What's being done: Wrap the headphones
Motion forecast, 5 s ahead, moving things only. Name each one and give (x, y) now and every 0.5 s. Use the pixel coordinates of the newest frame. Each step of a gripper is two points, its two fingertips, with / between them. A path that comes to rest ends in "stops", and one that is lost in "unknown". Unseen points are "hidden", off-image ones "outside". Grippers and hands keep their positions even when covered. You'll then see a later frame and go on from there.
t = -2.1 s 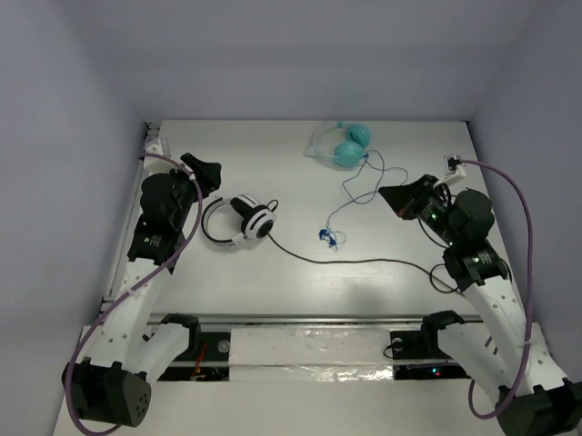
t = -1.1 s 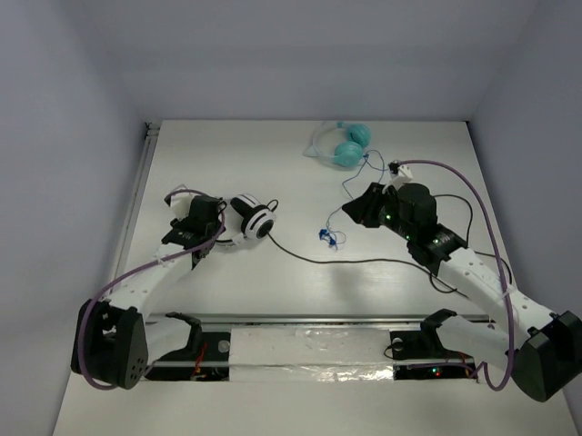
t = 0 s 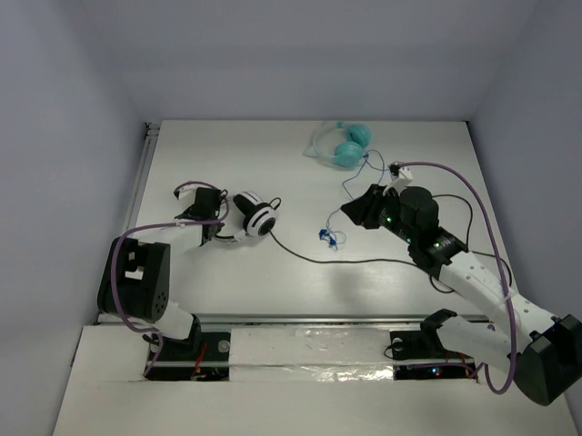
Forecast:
black and white headphones: (242, 217) (260, 179) (271, 158) (269, 143) (266, 137) (266, 148) (268, 154) (276, 149) (281, 157) (304, 209) (300, 229)
robot's left gripper: (210, 229)/(211, 229) (223, 168)/(224, 168) (237, 151)/(238, 151) (231, 133)/(232, 132) (229, 119)/(230, 118) (233, 144)/(234, 143) (241, 160)/(242, 160) (250, 156)/(251, 155) (238, 165)/(239, 165) (260, 199)/(261, 199) (265, 207)/(267, 207)
robot's right gripper: (341, 206)/(345, 207) (325, 213)/(331, 212) (319, 209)/(337, 205) (321, 216)/(333, 213) (326, 223)/(334, 221) (322, 215)/(322, 215) (299, 199)/(299, 199) (266, 233)/(266, 233) (269, 263)/(269, 263) (290, 239)/(290, 239) (323, 203)/(323, 203)

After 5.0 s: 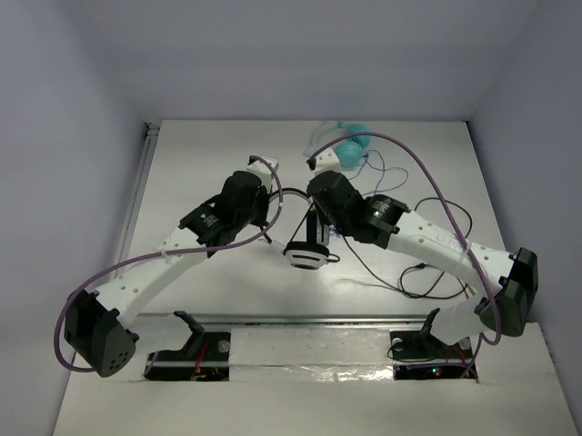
black and white headphones: (300, 231) (292, 227) (292, 205) (289, 169) (277, 128) (264, 120) (269, 159) (282, 222) (289, 233) (287, 211) (289, 179)
robot's left gripper: (266, 206)/(267, 207) (262, 201)/(263, 202) (271, 189)/(272, 189) (265, 147)/(266, 147) (250, 124)/(250, 123) (222, 126)/(222, 126) (219, 158)/(221, 158) (233, 205)/(234, 205) (262, 215)/(263, 215) (268, 185)/(269, 186) (269, 154)/(270, 154)
robot's right gripper: (325, 201)/(325, 201) (338, 193)/(342, 192) (318, 213)/(324, 211) (303, 234)/(309, 230) (305, 245)/(313, 243) (272, 279)/(272, 279) (275, 277)/(275, 277) (295, 230)/(295, 230) (333, 188)/(333, 188) (326, 207)/(328, 206) (300, 223)/(305, 220)

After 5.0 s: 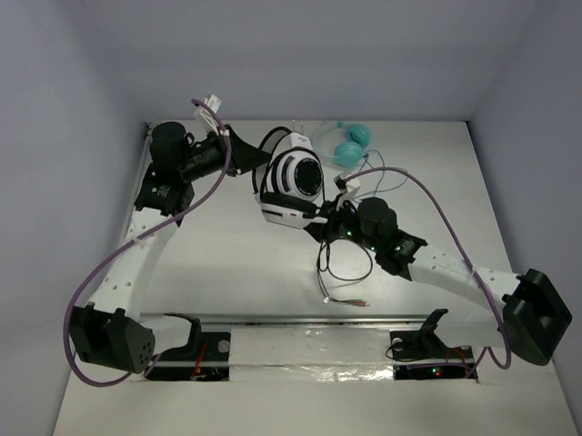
black and white headphones: (289, 179) (277, 115) (273, 107) (271, 101) (264, 99) (282, 149) (301, 208) (292, 225) (292, 209) (298, 181) (292, 120)
robot's left gripper: (269, 154)/(270, 154) (254, 90)/(255, 90) (249, 83)/(250, 83) (248, 83)/(249, 83) (221, 93)/(222, 92) (238, 137)/(239, 136) (250, 193)/(251, 193) (267, 205)/(268, 205) (266, 193)/(267, 193) (276, 150)/(277, 150) (266, 97)/(267, 97)
robot's right gripper: (300, 223)/(305, 220) (297, 241)/(310, 231) (288, 222)/(302, 212) (280, 223)/(283, 221) (261, 265)/(261, 265) (278, 262)/(278, 262) (317, 221)/(317, 221) (339, 200)/(339, 200) (329, 201)/(329, 201) (300, 219)/(308, 213) (289, 239)/(294, 232)

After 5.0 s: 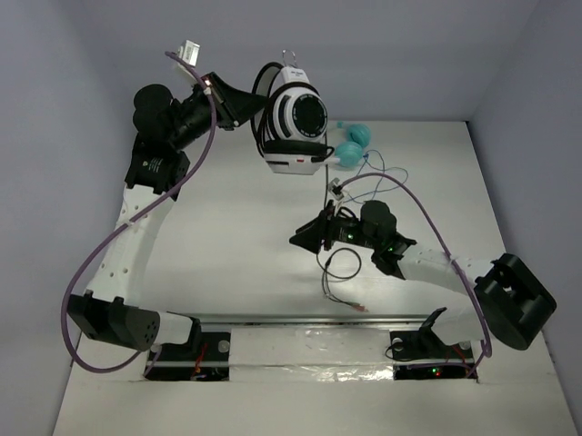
black and white headphones: (292, 120) (277, 89) (279, 131) (285, 169) (286, 203) (292, 191) (288, 149) (286, 127) (285, 122) (281, 113) (273, 111)
robot's left gripper: (266, 97)/(267, 97) (243, 87)/(243, 86) (237, 133)/(238, 133) (255, 213)/(256, 214) (260, 202)/(261, 203) (271, 162)/(272, 162) (266, 112)/(267, 112) (260, 100)/(261, 100) (260, 100)/(261, 99) (259, 98)/(260, 98) (227, 94)/(228, 93)
robot's right gripper: (289, 239)/(294, 233) (274, 272)/(274, 272) (263, 273)/(263, 273) (314, 211)/(314, 211) (341, 199)/(341, 199) (311, 209)/(311, 209) (290, 232)/(293, 230) (285, 245)/(292, 242) (276, 250)/(284, 247) (279, 242)/(280, 241) (255, 301)/(255, 301)

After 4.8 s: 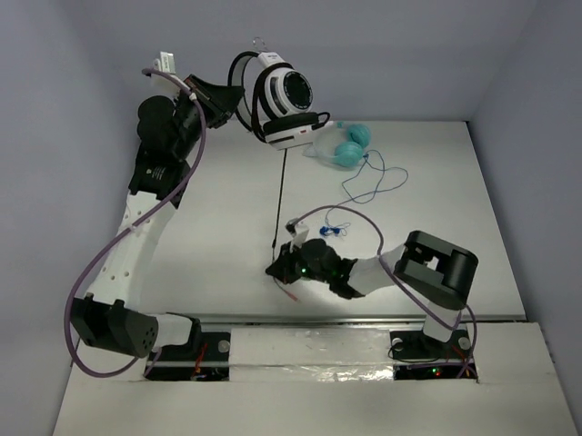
black and white headphones: (276, 102) (268, 126) (305, 200) (310, 237) (299, 214) (302, 194) (302, 176) (299, 179) (292, 190) (285, 201) (281, 196)
robot's left gripper: (240, 87)/(241, 87) (226, 130)/(227, 130) (261, 192)/(262, 192) (276, 219)/(277, 219) (268, 194)/(269, 194) (280, 180)/(281, 179) (274, 162)/(275, 162) (270, 166)/(271, 165) (255, 189)/(257, 188) (239, 195)/(241, 194) (240, 196)/(241, 195)
robot's right gripper: (265, 271)/(265, 271) (256, 312)/(256, 312) (307, 236)/(307, 236) (347, 186)/(347, 186) (359, 199)/(359, 199) (325, 211)/(325, 211) (298, 203)/(298, 203) (283, 217)/(283, 217) (288, 237)/(288, 237) (281, 261)/(281, 261) (289, 243)/(289, 243)

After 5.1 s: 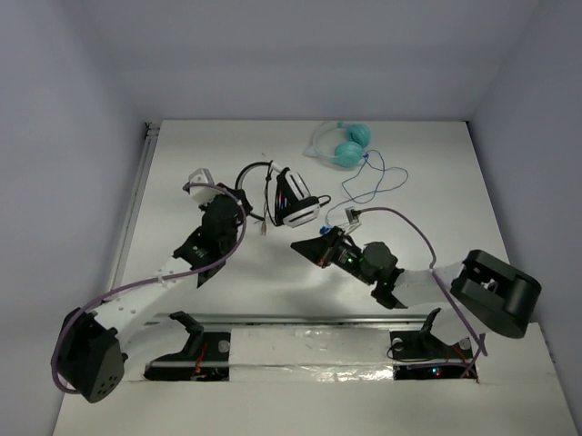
black and white headphones: (281, 194) (285, 174) (295, 187) (297, 194) (296, 193) (296, 194) (301, 175) (296, 190) (289, 219) (285, 226) (284, 217)
robot's left gripper: (239, 190)/(240, 189) (236, 160)/(238, 159) (252, 173)/(254, 172) (255, 174)/(257, 173) (253, 174)/(255, 173) (253, 175)/(255, 174) (255, 150)/(257, 149) (254, 182)/(256, 181) (253, 223)/(255, 222) (253, 233)/(254, 232) (258, 231)/(260, 231)
robot's right gripper: (291, 243)/(291, 243) (299, 232)/(306, 230) (289, 218)/(301, 209) (296, 217)/(303, 212) (287, 216)/(301, 207) (290, 201)/(290, 201) (276, 229)/(276, 229) (275, 250)/(275, 250) (273, 241)/(273, 241) (273, 236)/(273, 236) (286, 223)/(286, 223)

